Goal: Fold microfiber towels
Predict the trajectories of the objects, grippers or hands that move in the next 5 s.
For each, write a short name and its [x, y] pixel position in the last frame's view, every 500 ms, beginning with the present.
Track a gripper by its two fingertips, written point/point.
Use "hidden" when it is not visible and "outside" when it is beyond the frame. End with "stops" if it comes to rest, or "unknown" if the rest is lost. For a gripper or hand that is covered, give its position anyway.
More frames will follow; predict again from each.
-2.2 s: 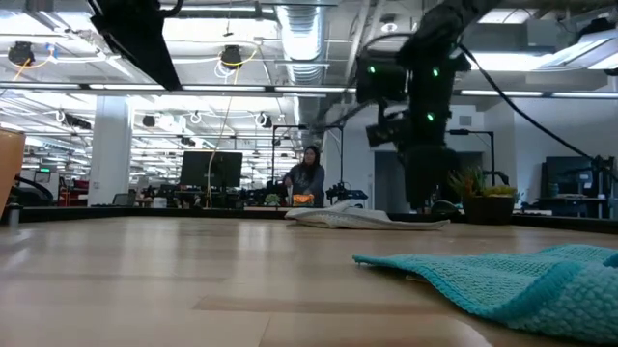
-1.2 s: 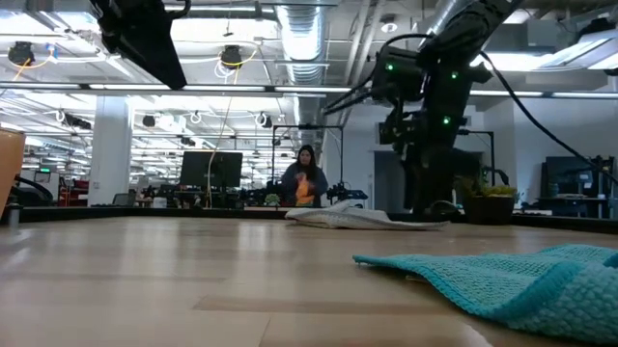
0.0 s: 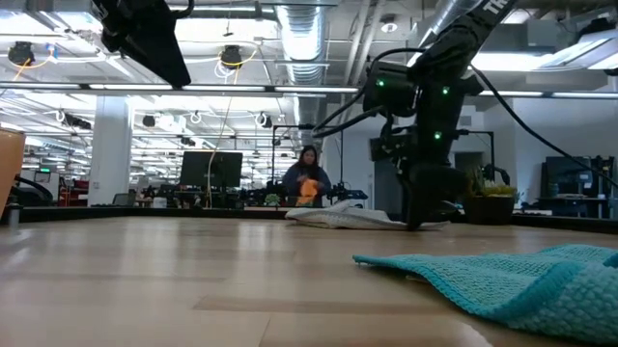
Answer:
white microfiber towel: [355, 218] [355, 218] [356, 218] [365, 211] [374, 189] [379, 180] [383, 176] stops
robot's left gripper: [182, 86]/[187, 85] [182, 86]/[187, 85] [182, 86]/[187, 85] [186, 86]/[190, 85] [254, 94]/[251, 96] [350, 98]/[351, 102] [363, 151]/[366, 153] [375, 162]/[378, 163] [348, 187]/[350, 190] [347, 208]/[349, 211] [333, 217]/[333, 218]
robot's right gripper: [418, 235]/[411, 225] [434, 236]/[427, 225] [428, 234]/[426, 231] [420, 207]/[420, 207] [412, 135]/[412, 134] [416, 107]/[416, 107] [418, 110]/[418, 110] stops

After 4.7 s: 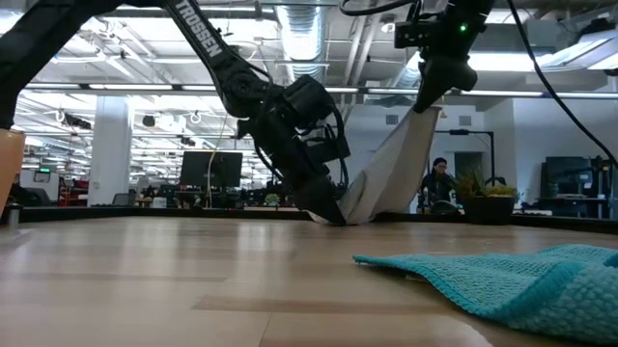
white microfiber towel: [383, 176] [382, 176] [367, 179] [348, 162] [335, 139] [318, 136] [316, 133] [315, 140] [313, 144] [307, 146] [383, 205]
robot's left gripper: [342, 220]/[343, 224] [324, 216]/[324, 216] [298, 167]/[298, 167] [277, 105]/[277, 105] [276, 65]/[276, 65] [262, 51]/[262, 51] [260, 50]/[260, 50] [244, 67]/[244, 67] [232, 58]/[232, 58] [204, 59]/[204, 59] [111, 111]/[111, 111]
robot's right gripper: [418, 111]/[418, 110] [419, 111]/[419, 111] [421, 111]/[421, 111] [416, 106]/[416, 106] [403, 78]/[403, 78] [403, 67]/[403, 67] [394, 65]/[394, 64] [394, 75]/[394, 75] [420, 91]/[420, 90] [430, 99]/[430, 99] [477, 120]/[476, 120]

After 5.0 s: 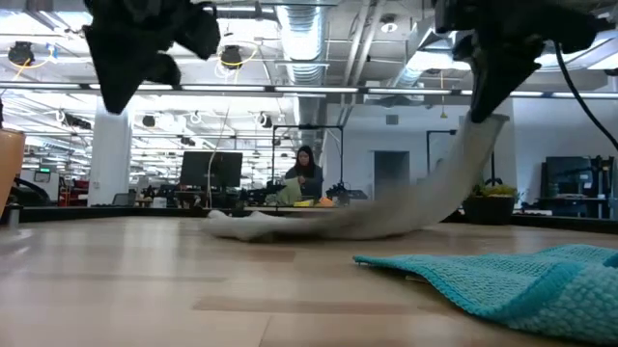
white microfiber towel: [383, 205] [380, 209] [380, 209] [380, 209] [380, 209] [380, 210] [380, 210] [377, 209] [322, 189] [311, 190] [307, 200]
robot's left gripper: [111, 111]/[111, 111] [158, 140]/[158, 140] [186, 142]/[180, 138] [202, 201]/[207, 190] [212, 212]/[219, 201] [210, 237]/[216, 227] [230, 225]/[235, 213] [232, 208]/[232, 207] [217, 121]/[217, 121] [231, 131]/[231, 131] [223, 149]/[223, 148]
robot's right gripper: [477, 120]/[476, 120] [482, 124]/[481, 124] [480, 123]/[480, 123] [482, 124]/[481, 124] [481, 123]/[481, 123] [482, 123]/[481, 123] [481, 123]/[481, 123] [481, 123]/[481, 123] [471, 121]/[471, 121] [420, 119]/[420, 119] [399, 127]/[399, 127]

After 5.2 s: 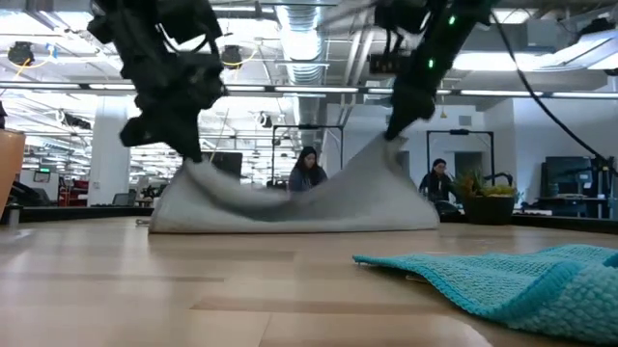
white microfiber towel: [305, 204] [298, 210] [292, 215] [285, 221] [285, 221] [285, 221] [285, 221] [287, 222] [288, 222] [285, 220] [277, 215]
robot's left gripper: [198, 162]/[198, 162] [184, 175]/[184, 175] [182, 176]/[185, 175] [178, 176]/[188, 175] [166, 175]/[160, 170] [181, 183]/[171, 184] [186, 205]/[180, 214] [202, 199]/[198, 212] [197, 211]/[194, 220] [209, 203]/[209, 203] [206, 195]/[206, 195]
robot's right gripper: [387, 137]/[387, 137] [377, 161]/[377, 161] [373, 163]/[374, 159] [373, 159]/[375, 150] [377, 140]/[377, 135] [377, 140]/[377, 135] [380, 142]/[379, 137] [384, 144]/[383, 139] stops

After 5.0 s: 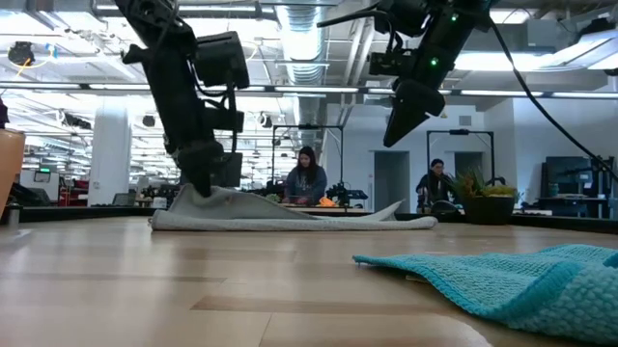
white microfiber towel: [277, 215] [277, 216] [277, 216] [277, 217] [274, 215] [267, 210] [267, 210] [263, 204] [261, 204] [256, 205] [261, 210]
robot's left gripper: [206, 195]/[206, 195] [201, 198]/[201, 198] [202, 198]/[202, 198] [208, 198]/[208, 198] [215, 193]/[215, 193] [226, 178]/[226, 178] [213, 179]/[213, 179] [220, 158]/[220, 158] [211, 154]/[211, 154] [185, 165]/[185, 165] [165, 181]/[171, 182]
robot's right gripper: [387, 145]/[386, 141] [347, 151]/[344, 146] [290, 185]/[290, 175] [252, 212]/[254, 200] [245, 202]/[250, 193] [254, 204]/[261, 195] [265, 214]/[271, 205] [266, 219]/[271, 210] [284, 214]/[287, 209] [283, 207]/[284, 204] [279, 209]/[280, 201]

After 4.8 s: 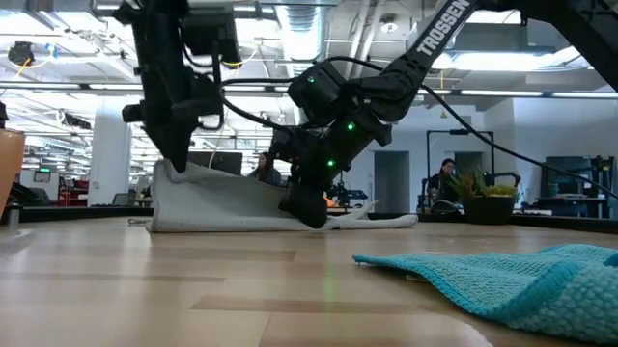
white microfiber towel: [254, 206] [270, 216] [272, 220] [272, 220] [272, 220] [272, 220] [271, 220] [266, 210] [280, 204] [305, 203] [328, 204]
robot's left gripper: [177, 171]/[179, 171] [168, 178]/[176, 182] [177, 166]/[183, 169] [184, 175]/[183, 175] [177, 211]/[171, 215] [164, 225]/[157, 233] [154, 232]/[154, 232] [194, 180]/[194, 180] [253, 151]/[253, 151] [313, 150]/[313, 150] [364, 157]/[364, 157]
robot's right gripper: [281, 208]/[282, 203] [278, 194]/[281, 179] [310, 145]/[315, 135] [356, 147]/[357, 142] [355, 135]/[354, 131] [354, 135]/[354, 131] [358, 137]/[357, 133] [382, 142]/[381, 136] [407, 123]/[408, 117] [426, 108]/[429, 104] [446, 99]/[448, 97]

